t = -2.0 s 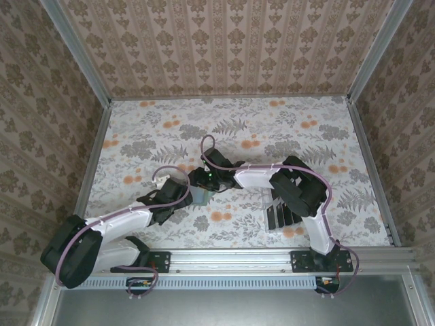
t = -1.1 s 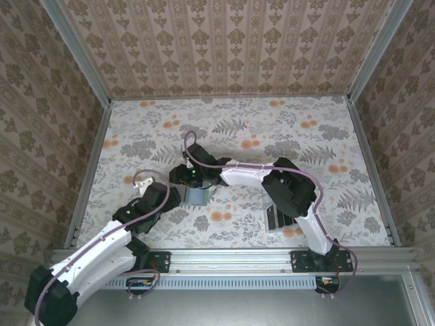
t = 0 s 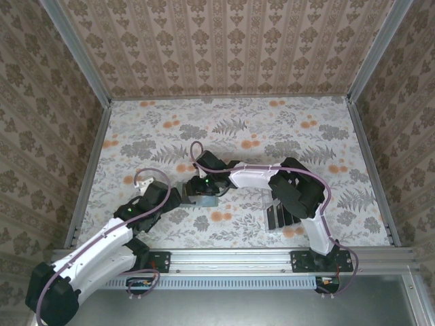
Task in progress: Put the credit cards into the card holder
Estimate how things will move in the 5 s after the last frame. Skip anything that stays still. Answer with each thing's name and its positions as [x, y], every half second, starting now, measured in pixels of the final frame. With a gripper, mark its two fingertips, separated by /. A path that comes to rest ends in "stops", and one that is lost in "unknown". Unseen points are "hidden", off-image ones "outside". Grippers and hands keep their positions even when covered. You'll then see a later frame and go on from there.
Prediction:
black credit card: [271, 217] [271, 217] [271, 217] [271, 217] [271, 217] [271, 217] [271, 217] [271, 215] [266, 211] [249, 205] [209, 196]
robot's left gripper: [150, 204]/[173, 194] [153, 204]/[175, 195] [154, 203]/[177, 194] [158, 201]/[181, 195] [162, 194]/[186, 190] stops
robot's right gripper: [189, 193]/[198, 193] [188, 189]/[197, 189] [182, 188]/[191, 189] [213, 174]/[224, 175] [264, 199]/[271, 198] [271, 212]/[278, 210] [269, 213]/[276, 212] [270, 214]/[273, 214] [269, 214]/[270, 214] [250, 199]/[251, 199] [207, 191]/[207, 191]

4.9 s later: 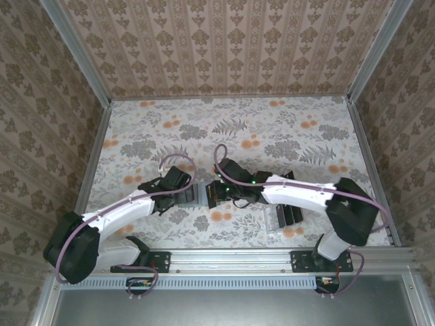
black credit card: [211, 196] [200, 194] [203, 193] [207, 192] [207, 191] [204, 187] [202, 186] [200, 186] [200, 186] [203, 188] [211, 188]
robot's left gripper: [162, 194]/[187, 191] [162, 194]/[187, 192] [162, 195]/[187, 192] [164, 196]/[188, 195] [159, 199]/[183, 197] [157, 200]/[182, 198] [156, 201]/[180, 198] [156, 201]/[180, 198] [155, 201]/[179, 198] [154, 201]/[178, 198] [160, 194]/[184, 192]
robot's right gripper: [213, 192]/[213, 192] [202, 189]/[202, 189] [210, 188]/[210, 188] [211, 189]/[211, 189] [210, 188]/[210, 188] [206, 182]/[206, 182] [204, 182]/[205, 182] [203, 183]/[204, 183] [202, 183]/[202, 183] [208, 186]/[208, 186] [217, 186]/[217, 186]

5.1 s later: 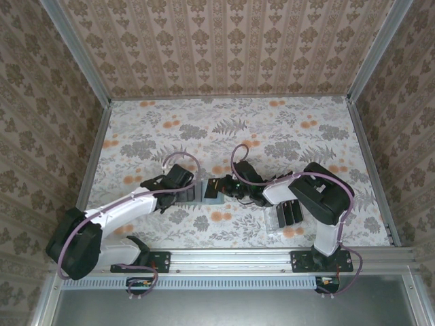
robot's left gripper: [163, 191]/[187, 190] [166, 188]/[190, 188] [162, 191]/[186, 190] [162, 191]/[186, 190] [164, 199]/[188, 197] stops

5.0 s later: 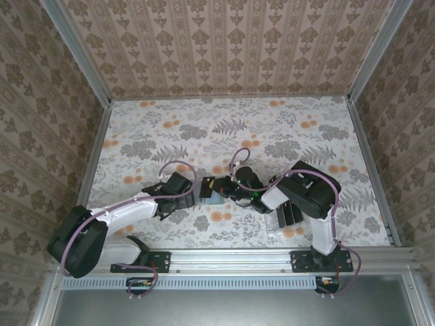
black credit card: [207, 187] [207, 190] [207, 192] [204, 192] [201, 191] [201, 191] [205, 192] [203, 192] [196, 194] stops
robot's left gripper: [163, 201]/[187, 197] [163, 201]/[187, 197] [163, 201]/[187, 197] [163, 201]/[186, 197] [162, 202]/[185, 198] [156, 196]/[180, 190] [153, 196]/[176, 189] [155, 198]/[178, 192] [156, 198]/[179, 192] [156, 198]/[179, 192] [157, 194]/[180, 188]
robot's right gripper: [210, 185]/[211, 185] [211, 188]/[211, 188] [210, 190]/[210, 190] [207, 190]/[208, 190] [204, 189]/[204, 189] [201, 186]/[208, 189] [205, 187]/[213, 189] [202, 187]/[210, 188] [195, 190]/[202, 191] [192, 190]/[201, 191] [190, 188]/[202, 190]

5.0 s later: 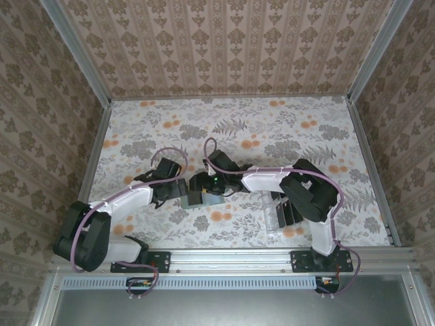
robot's left gripper: [157, 194]/[180, 188] [156, 194]/[179, 188] [157, 196]/[180, 190] [158, 197]/[181, 192] [158, 197]/[181, 192] [157, 193]/[180, 187] [157, 186]/[181, 181] [164, 192]/[187, 188] [166, 193]/[190, 189] [168, 197]/[191, 194] [172, 197]/[195, 195]
robot's right gripper: [190, 188]/[202, 190] [200, 188]/[201, 188] [202, 191]/[202, 191] [201, 192]/[201, 192] [197, 193]/[198, 193] [196, 190]/[201, 190] [203, 185]/[212, 183] [205, 188]/[214, 186] [206, 190]/[215, 188] [200, 188]/[209, 188] [197, 187]/[206, 189]

